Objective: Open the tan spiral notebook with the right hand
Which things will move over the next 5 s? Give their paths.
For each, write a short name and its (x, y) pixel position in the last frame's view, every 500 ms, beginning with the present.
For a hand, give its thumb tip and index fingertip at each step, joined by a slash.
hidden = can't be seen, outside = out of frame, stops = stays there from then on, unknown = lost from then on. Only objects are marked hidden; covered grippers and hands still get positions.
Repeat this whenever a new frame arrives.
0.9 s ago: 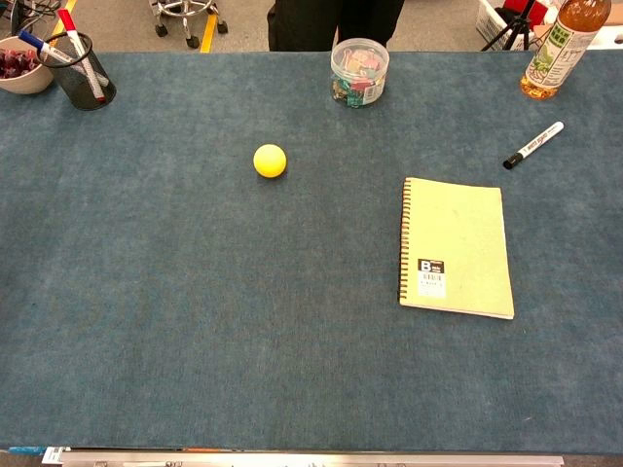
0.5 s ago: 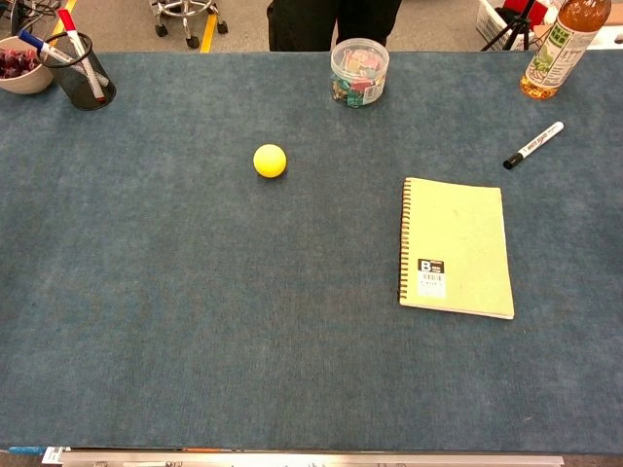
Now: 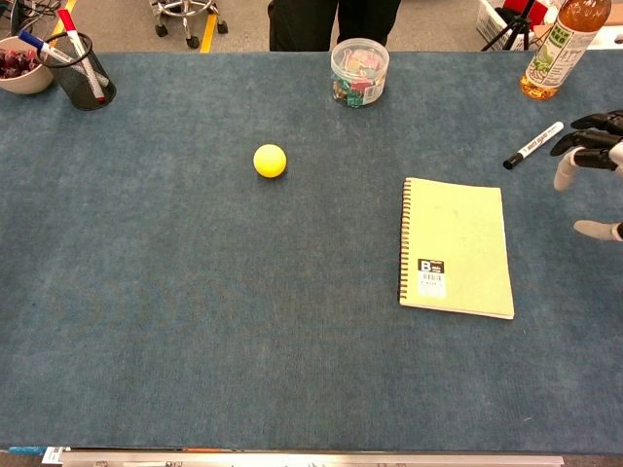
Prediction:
tan spiral notebook: (455, 247) (455, 247) (455, 247) (446, 244) (432, 240) (424, 238) (434, 238) (452, 234) (456, 237) (425, 235) (412, 243)
white and black robot hand: (575, 226)/(559, 188) (526, 253)/(485, 198) (514, 259)/(472, 209) (500, 253)/(467, 216) (485, 242)/(463, 222) (475, 236)/(463, 226) (484, 225)/(477, 220) (487, 193)/(482, 189) (411, 172)/(402, 177) (370, 210)/(318, 174) (367, 228)/(298, 161)

